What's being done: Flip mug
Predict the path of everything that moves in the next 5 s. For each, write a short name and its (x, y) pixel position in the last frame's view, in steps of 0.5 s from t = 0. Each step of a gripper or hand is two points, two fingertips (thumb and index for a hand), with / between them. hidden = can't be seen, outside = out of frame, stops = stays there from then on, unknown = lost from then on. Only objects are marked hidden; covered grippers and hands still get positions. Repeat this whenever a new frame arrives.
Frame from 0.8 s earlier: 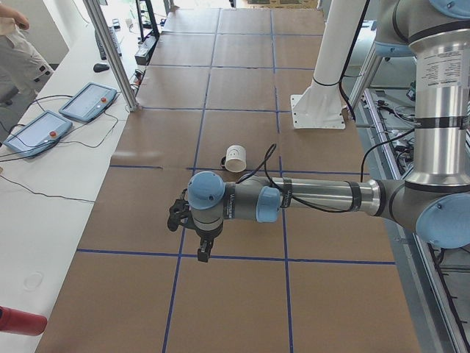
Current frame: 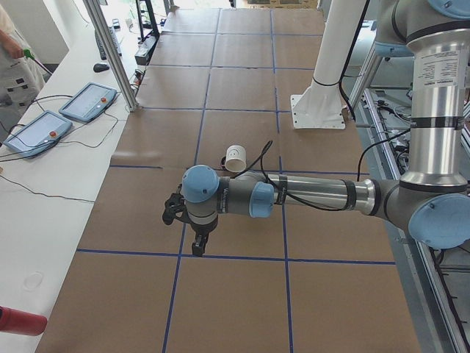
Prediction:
white mug with black handle: (235, 159) hidden hidden hidden (235, 159) (234, 157) (233, 152) (228, 132) (223, 115) (218, 104) (218, 99)
robot gripper: (197, 257)/(198, 252) (210, 223)/(211, 218) (222, 189)/(224, 185) (228, 173)/(229, 173) (233, 160)/(233, 164) (233, 154)/(233, 159) (231, 149)/(231, 153) (226, 129)/(226, 133) (221, 111)/(221, 113) (217, 100)/(218, 97) (218, 97)/(218, 93)

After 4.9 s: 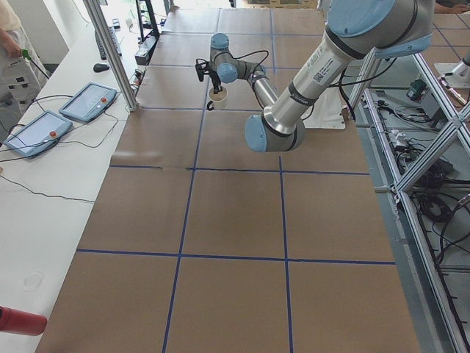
white mug with black handle: (217, 99) (226, 102) (231, 104) stops
robot gripper: (217, 96)/(217, 93) (224, 100)/(224, 96) (224, 108)/(224, 103) (210, 122)/(211, 117) (197, 136)/(198, 132) (197, 169)/(198, 165) (202, 209)/(204, 204) (207, 249)/(209, 244) (209, 258)/(210, 253) stops
human hand on the left: (22, 51)/(20, 57) (22, 52)/(20, 58) (22, 52)/(20, 58) (22, 53)/(20, 59) (22, 54)/(20, 59) outside outside outside outside (21, 16)/(27, 23) (30, 22)/(36, 29)

